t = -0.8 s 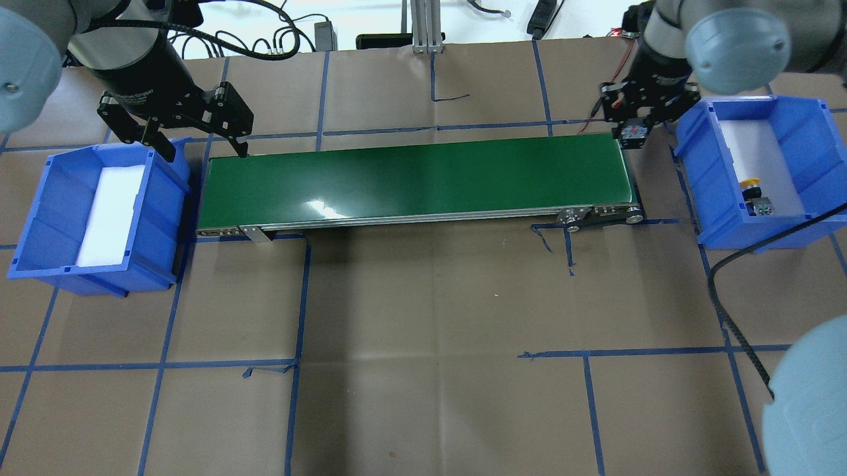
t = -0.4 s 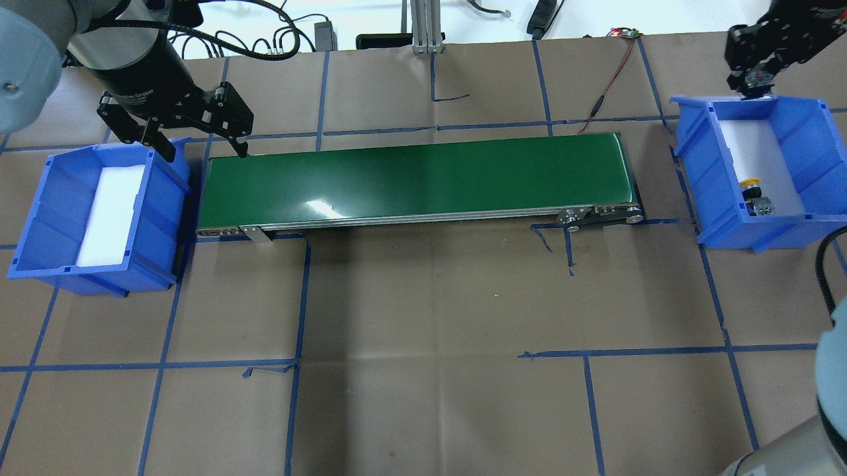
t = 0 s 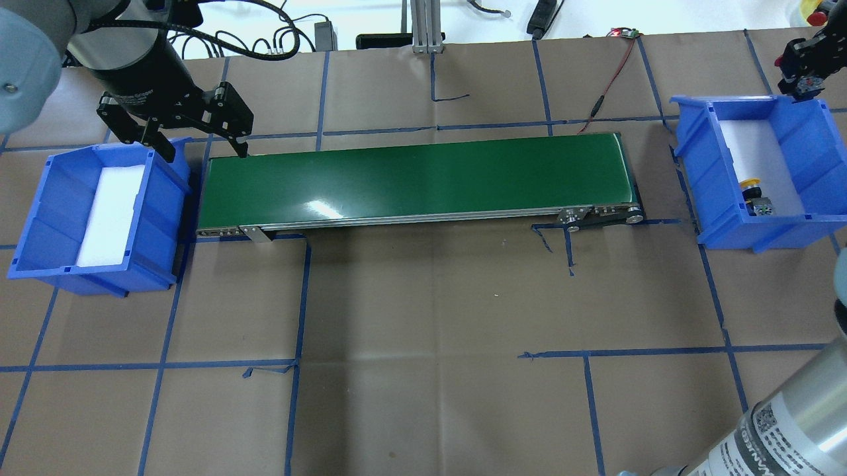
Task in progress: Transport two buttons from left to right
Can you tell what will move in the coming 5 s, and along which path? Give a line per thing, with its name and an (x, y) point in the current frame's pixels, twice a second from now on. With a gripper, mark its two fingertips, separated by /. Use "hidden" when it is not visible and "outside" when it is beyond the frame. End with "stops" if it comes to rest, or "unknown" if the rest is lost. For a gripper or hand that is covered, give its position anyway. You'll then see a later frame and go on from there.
red-capped push button: (803, 86) (774, 106) (760, 119) (748, 130) (740, 138) (737, 138) (735, 139) (735, 139) hidden hidden hidden
robot's right gripper: (786, 88)/(809, 84) (762, 107)/(784, 104) (740, 132)/(760, 130) (734, 142)/(754, 140) (728, 141)/(755, 138) (728, 130)/(772, 125) (759, 99)/(811, 92) (739, 97)/(804, 92) (600, 144)/(669, 150) (550, 157)/(619, 160) (556, 160)/(625, 164)

